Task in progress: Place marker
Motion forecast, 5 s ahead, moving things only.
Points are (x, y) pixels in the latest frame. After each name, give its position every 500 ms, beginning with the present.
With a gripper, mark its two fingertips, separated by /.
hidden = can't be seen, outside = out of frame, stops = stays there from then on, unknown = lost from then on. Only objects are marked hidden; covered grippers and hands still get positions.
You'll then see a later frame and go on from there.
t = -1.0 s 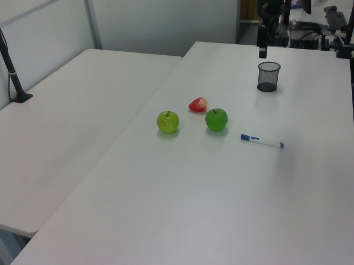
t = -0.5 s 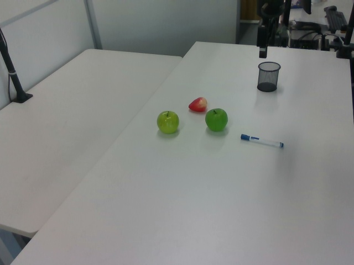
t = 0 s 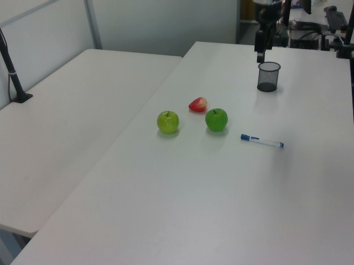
blue and white marker: (262, 141) (262, 141) (262, 141) (262, 141) (262, 141) (262, 141) (263, 131) (262, 110) (263, 84) (266, 68) (267, 56)
gripper: (267, 51)/(260, 63) (260, 74)/(252, 87) (257, 100)/(250, 113) (255, 118)/(249, 131) (253, 129)/(248, 141) (250, 136)/(248, 140) (249, 136)/(248, 139) (248, 113)/(247, 116) (249, 78)/(247, 81) (253, 68)/(250, 70) (259, 52)/(257, 53)

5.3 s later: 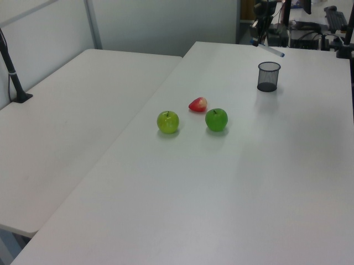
blue and white marker: (267, 49) (263, 44) (263, 46) (264, 52) (264, 56) (264, 58) (264, 63) (265, 73) stops
gripper: (257, 44)/(255, 46) (253, 37)/(251, 38) (255, 38)/(253, 39) (257, 45)/(255, 47) (257, 50)/(254, 51) (257, 52)/(254, 53) (256, 52)/(254, 54) (261, 47)/(250, 54) (261, 46)/(249, 54) (245, 41)/(233, 50) (257, 40)/(250, 52)

